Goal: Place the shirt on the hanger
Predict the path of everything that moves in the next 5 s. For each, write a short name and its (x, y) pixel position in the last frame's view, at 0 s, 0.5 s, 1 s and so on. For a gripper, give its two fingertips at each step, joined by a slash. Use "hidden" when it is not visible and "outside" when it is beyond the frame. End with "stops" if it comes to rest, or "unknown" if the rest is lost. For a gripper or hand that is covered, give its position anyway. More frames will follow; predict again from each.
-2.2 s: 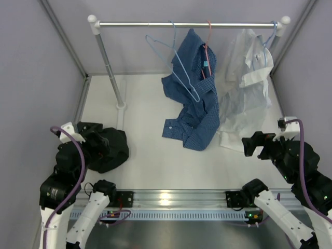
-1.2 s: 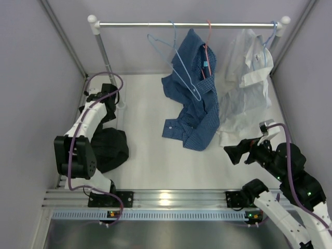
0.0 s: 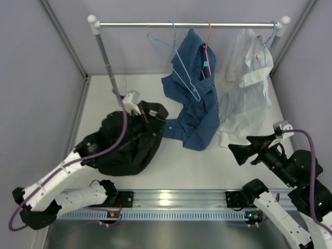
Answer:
dark pinstriped shirt: (134, 143) (151, 155) (157, 158) (157, 158) (161, 157) (169, 156) (170, 157) (171, 156) (183, 134) (200, 144) (205, 170)
robot's left gripper: (165, 122)/(165, 122) (199, 172)/(206, 175) (173, 157)/(190, 163) (159, 151)/(178, 154) (163, 145)/(182, 150) (187, 125)/(206, 131) (196, 131)/(210, 135) (202, 139)/(202, 139) (191, 96)/(191, 96) (200, 132)/(200, 132) (196, 150)/(196, 150)
robot's right gripper: (229, 144)/(246, 137) (222, 151)/(237, 145) (209, 161)/(221, 161) (208, 166)/(215, 168) (209, 154)/(209, 154) (218, 144)/(218, 144) (216, 147)/(216, 147) (217, 146)/(217, 146) (232, 90)/(232, 90) (231, 128)/(231, 128) (225, 146)/(238, 143)

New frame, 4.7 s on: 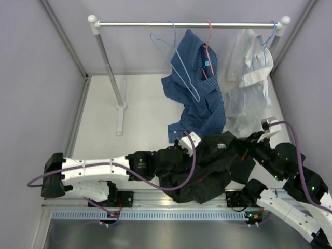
dark pinstriped shirt: (205, 169) (205, 171) (205, 171) (206, 170) (208, 167) (209, 164) (206, 153) (187, 150) (179, 157) (180, 160) (181, 161)
robot's left gripper: (195, 150)/(195, 150) (196, 153)/(196, 153) (190, 151)/(190, 151) (189, 150)/(189, 150) (158, 148)/(174, 157) (173, 167)/(181, 177) (163, 134)/(163, 134) (149, 123)/(149, 123) (118, 128)/(138, 126) (163, 133)/(179, 138) (185, 141)/(197, 146)
robot's right gripper: (232, 139)/(232, 139) (221, 149)/(236, 140) (205, 159)/(214, 146) (204, 145)/(204, 145) (224, 132)/(224, 132) (225, 130)/(225, 130) (230, 121)/(230, 121) (225, 120)/(225, 120) (199, 131)/(199, 131) (194, 130)/(194, 130) (193, 129)/(193, 129)

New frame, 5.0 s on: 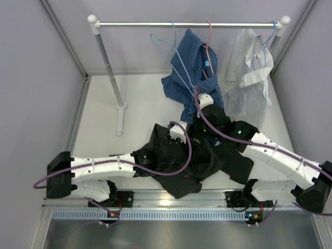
light blue wire hanger: (175, 61) (173, 62) (175, 61) (174, 62) (173, 62) (173, 62) (174, 62) (172, 62) (176, 54) (178, 55) (190, 83)
robot's left gripper: (185, 141)/(196, 145) (183, 137)/(190, 139) (184, 138)/(184, 138) (168, 143)/(168, 143) (164, 152)/(164, 152) (162, 155)/(162, 155) (162, 156)/(162, 156) (161, 156)/(161, 156) (160, 156)/(160, 156) (157, 150)/(157, 150) (155, 133)/(155, 133)
robot's right gripper: (192, 129)/(192, 129) (190, 130)/(190, 130) (191, 129)/(191, 129) (190, 130)/(204, 122) (189, 86)/(208, 77) (182, 86)/(186, 84) (184, 83)/(185, 83) (184, 82)/(184, 82) (185, 73)/(185, 73) (188, 74)/(188, 74) (211, 123)/(211, 123)

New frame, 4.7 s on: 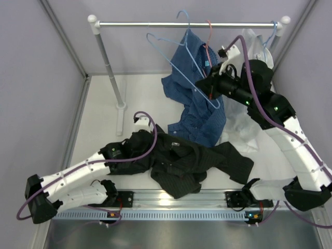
dark pinstriped shirt: (180, 160) (179, 159) (178, 157) (177, 156) (177, 156) (177, 154) (177, 152) (176, 154) (176, 155) (174, 154) (173, 153)
light blue wire hanger: (185, 64) (195, 100) (206, 136) (204, 145) (201, 143) (204, 138) (203, 139) (195, 140) (185, 138) (181, 136) (178, 135)
robot's left gripper: (153, 144)/(153, 144) (155, 128)/(155, 128) (164, 127)/(164, 127) (177, 139)/(177, 139) (174, 135)/(174, 135) (176, 145)/(176, 145) (163, 125)/(163, 125) (172, 133)/(172, 133) (172, 138)/(172, 138) (170, 131)/(170, 131) (167, 132)/(170, 136)
robot's right gripper: (196, 84)/(196, 84) (225, 146)/(225, 146) (223, 162)/(223, 162) (208, 163)/(208, 163) (206, 151)/(206, 151) (199, 153)/(199, 153) (208, 145)/(208, 145) (202, 152)/(202, 152) (184, 147)/(184, 147) (181, 141)/(181, 141) (177, 142)/(177, 142)

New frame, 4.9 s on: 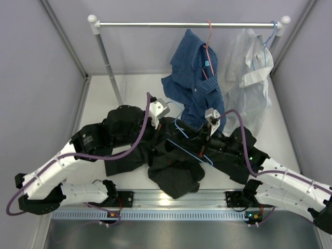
dark pinstriped shirt: (173, 153) (172, 153) (170, 153) (171, 155) (170, 159) (170, 160) (169, 162) (170, 163) (166, 160) (166, 160) (170, 160)
light blue wire hanger: (177, 135) (180, 137) (184, 139) (187, 145) (187, 152) (187, 156) (187, 156) (174, 145) (168, 132) (166, 130) (165, 133)
robot's left gripper: (170, 135)/(170, 135) (152, 116)/(168, 133) (166, 111)/(173, 137) (174, 124)/(175, 144) (178, 139)/(177, 147) (179, 146)/(178, 150) (179, 152)/(179, 152) (163, 144)/(163, 144) (158, 129)/(159, 129) (159, 130)/(160, 131) (152, 133)/(152, 133)
robot's right gripper: (178, 143)/(178, 143) (180, 142)/(180, 142) (184, 145)/(184, 145) (187, 153)/(187, 153) (188, 161)/(188, 161) (189, 165)/(189, 165) (190, 166)/(190, 166) (201, 157)/(209, 142) (185, 157)/(190, 151) (179, 148)/(180, 148) (196, 132)/(196, 132)

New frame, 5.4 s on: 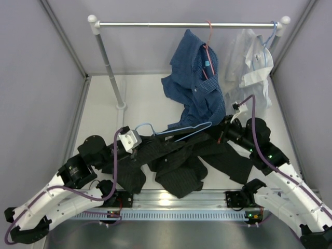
dark pinstriped shirt: (176, 158) (177, 156) (178, 154) (172, 154) (171, 156) (174, 165) (179, 167) (180, 168) (186, 157) (191, 154) (197, 153)
light blue wire hanger: (163, 137) (165, 138) (169, 129) (171, 121) (173, 126) (187, 149) (191, 161) (197, 158) (221, 144) (224, 139) (223, 136)
robot's left gripper: (153, 137)/(153, 138) (153, 139)/(154, 139) (158, 134)/(158, 134) (166, 123)/(166, 123) (163, 122)/(163, 123) (180, 146)/(180, 146) (184, 157)/(183, 157) (176, 132)/(178, 156) (132, 126)/(147, 139) (146, 129)/(146, 129) (134, 126)/(134, 126)
robot's right gripper: (206, 128)/(206, 128) (213, 124)/(213, 124) (216, 120)/(216, 120) (185, 147)/(185, 147) (183, 146)/(188, 142) (205, 143)/(211, 128) (181, 152)/(183, 146) (188, 145)/(188, 145) (215, 122)/(215, 122) (214, 121)/(214, 121) (227, 121)/(227, 121)

